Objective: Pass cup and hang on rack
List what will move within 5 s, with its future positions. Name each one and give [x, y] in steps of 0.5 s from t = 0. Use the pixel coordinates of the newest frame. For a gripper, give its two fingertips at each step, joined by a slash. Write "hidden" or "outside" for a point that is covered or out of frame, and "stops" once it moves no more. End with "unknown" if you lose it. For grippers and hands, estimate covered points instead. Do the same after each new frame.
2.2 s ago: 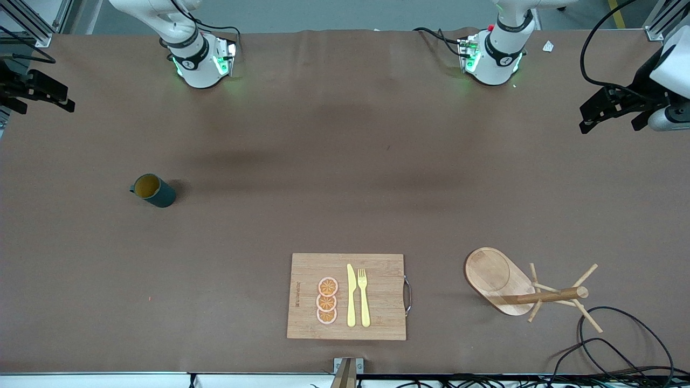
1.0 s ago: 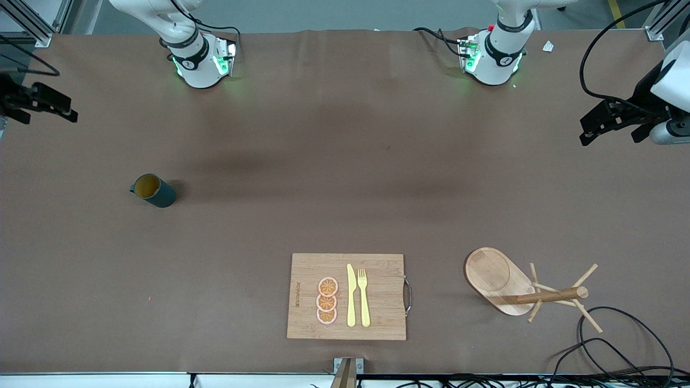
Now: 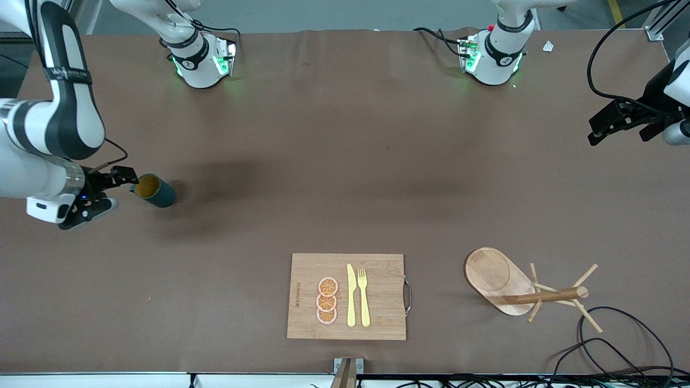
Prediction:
dark teal cup: [154, 191] [154, 191] [154, 191] [160, 189] [167, 187] [212, 179] [274, 170] [317, 169] [347, 173] [353, 175] [353, 175]
robot's right gripper: [106, 196]/[135, 181] [124, 205]/[148, 187] [130, 205]/[148, 187] [143, 195]/[145, 194] [152, 195]/[153, 194] [196, 185]/[197, 184] [260, 170]/[262, 169] [310, 173]/[311, 173] [334, 174]/[336, 174] [341, 171]/[342, 171] [334, 171]/[348, 173]

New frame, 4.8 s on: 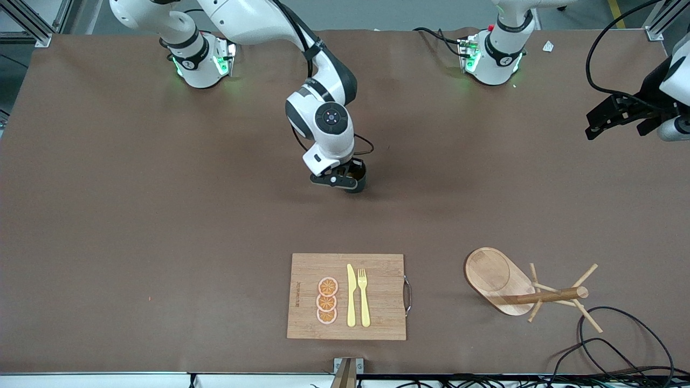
robot's left gripper: [590, 136]/[638, 132] [590, 136]/[637, 131] [589, 135]/[637, 130] [555, 150]/[600, 148] [465, 169]/[505, 161] [395, 167]/[430, 154] [351, 156]/[380, 140] [331, 149]/[356, 133] [328, 154]/[350, 138] [324, 172]/[344, 158] [330, 174]/[345, 164]
robot's right gripper: [339, 171]/[344, 172] [325, 168]/[350, 170] [266, 171]/[299, 171] [180, 182]/[216, 178] [102, 179]/[139, 176] [66, 172]/[104, 171] [38, 168]/[80, 167] [46, 165]/[87, 164] [50, 165]/[90, 163] [45, 158]/[86, 158] [43, 134]/[84, 134]

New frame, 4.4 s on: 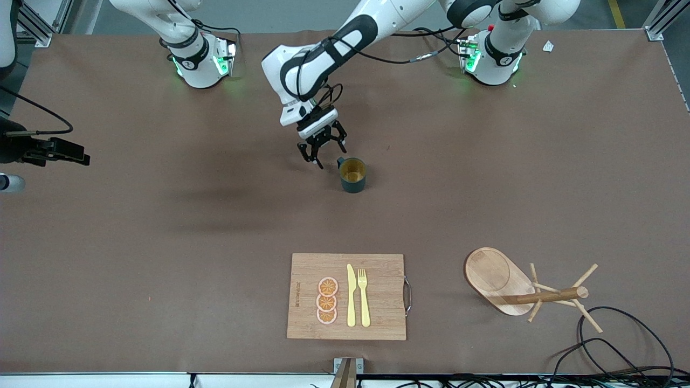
dark teal cup: [353, 175] [353, 177] [353, 179] [357, 185] [390, 199] [430, 219] [459, 246] [489, 264] [498, 274] [504, 276] [511, 277]
robot's left gripper: [323, 166]/[345, 151] [328, 174]/[345, 162] [339, 172]/[344, 168] [341, 180]/[346, 176] [367, 192]/[372, 187] [408, 210]/[413, 204] [449, 246]/[450, 238] [488, 264]/[487, 255] [500, 272]/[499, 264] [507, 276]/[506, 268] [517, 273]/[517, 265]
robot's right gripper: [46, 162]/[87, 161] [43, 140]/[85, 140] [34, 122]/[76, 122] [34, 116]/[77, 116] [34, 119]/[76, 119] stops

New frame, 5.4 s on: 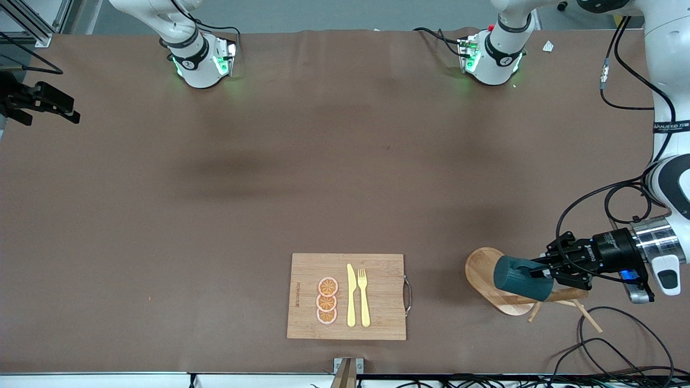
dark teal cup: [523, 277] [533, 280] [535, 281] [537, 282] [538, 285] [533, 291] stops
robot's left gripper: [532, 274]/[530, 266] [544, 277]/[542, 269] [547, 279]/[544, 272] [552, 280]/[549, 273] [551, 280]/[548, 273] [563, 291]/[551, 263] [572, 274]/[564, 242] [556, 223]/[573, 200] [553, 180]/[593, 168] [577, 138]/[624, 132] [557, 119]/[603, 118]

